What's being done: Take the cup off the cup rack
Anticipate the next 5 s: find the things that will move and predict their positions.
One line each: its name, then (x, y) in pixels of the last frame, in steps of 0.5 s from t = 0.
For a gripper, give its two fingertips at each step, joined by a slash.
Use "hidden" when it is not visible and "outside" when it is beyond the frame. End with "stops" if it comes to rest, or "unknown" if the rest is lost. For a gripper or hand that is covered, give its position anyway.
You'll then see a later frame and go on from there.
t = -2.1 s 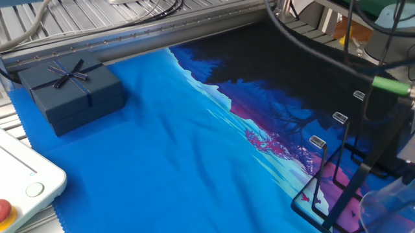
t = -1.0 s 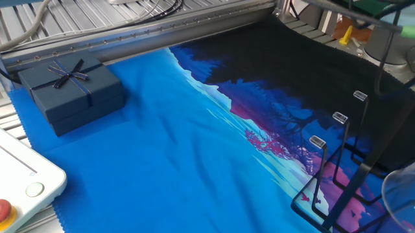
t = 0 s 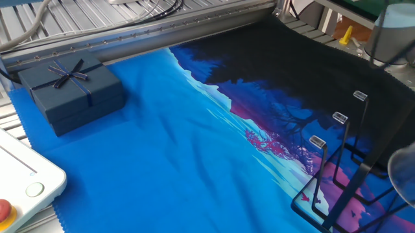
clear glass cup with handle: (414, 165) (407, 141) (398, 111) (389, 105) (378, 97) (392, 100) (400, 105) (398, 102) (403, 109) (404, 109) (355, 85)
robot gripper: outside outside (386, 79)/(414, 96) (375, 74)/(414, 91) (361, 68)/(414, 84) (378, 70)/(414, 87) (388, 73)/(414, 90) (387, 70)/(414, 87) (391, 76)/(414, 93) (393, 76)/(414, 94) (337, 56)/(401, 72)

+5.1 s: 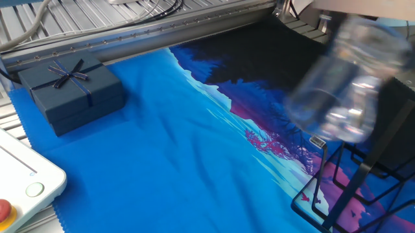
clear glass cup with handle: (346, 80) (307, 75) (288, 73) (296, 76) (298, 77) (288, 76) (242, 62) (211, 65) (230, 75) (248, 80) (248, 81)
robot gripper: (326, 52)/(398, 67) (287, 51)/(354, 63) (266, 52)/(330, 62) (274, 56)/(338, 67) (276, 54)/(338, 70) (268, 53)/(327, 68) (222, 43)/(278, 54) (193, 46)/(244, 58) (210, 57)/(262, 68) (229, 60)/(281, 75) (228, 60)/(279, 78)

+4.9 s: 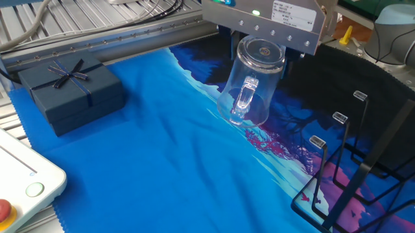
clear glass cup with handle: (252, 82) (232, 79) (213, 77) (185, 77) (142, 81) (138, 92) (145, 95) (139, 90) (138, 85) (147, 86) (150, 84)
robot gripper: (232, 60)/(283, 78) (212, 60)/(263, 75) (191, 60)/(243, 72) (162, 60)/(213, 71) (121, 60)/(167, 73) (119, 69)/(164, 87) (127, 74)/(170, 93) (122, 69)/(164, 87) (121, 65)/(163, 82) (129, 66)/(172, 82) (132, 65)/(174, 80)

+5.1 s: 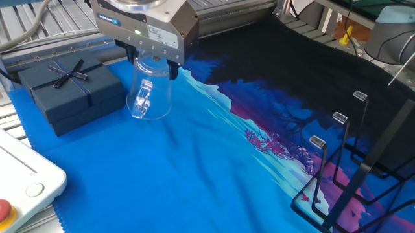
clear glass cup with handle: (150, 83) (155, 81) (159, 79) (159, 77) (159, 75) (161, 72) (161, 79) (161, 88) stops
robot gripper: (132, 64)/(174, 80) (137, 61)/(177, 78) (141, 58)/(179, 76) (140, 57)/(179, 73) (139, 55)/(178, 70) (141, 52)/(180, 68) (144, 50)/(185, 65) (146, 47)/(190, 63) (149, 50)/(190, 66) (160, 70)/(193, 84) (158, 68)/(189, 83)

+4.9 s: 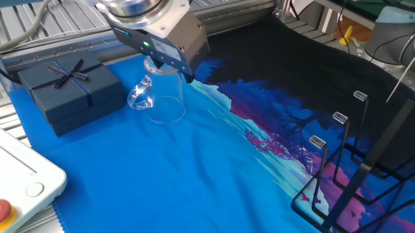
robot gripper: (158, 68)/(189, 83) (156, 70)/(185, 84) (141, 65)/(173, 80) (120, 74)/(142, 86) (105, 79)/(123, 92) (94, 80)/(112, 97) (94, 74)/(112, 92) (92, 73)/(109, 91) (87, 82)/(104, 101) (79, 89)/(95, 109) (89, 89)/(105, 109)

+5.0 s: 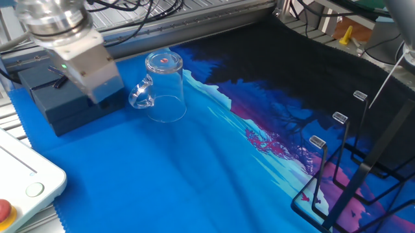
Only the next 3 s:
robot gripper: (89, 89)/(105, 109) (106, 87)/(123, 107) (118, 86)/(135, 106) (120, 85)/(136, 104) (121, 87)/(135, 105) (128, 92)/(136, 102) (130, 93)/(137, 101)

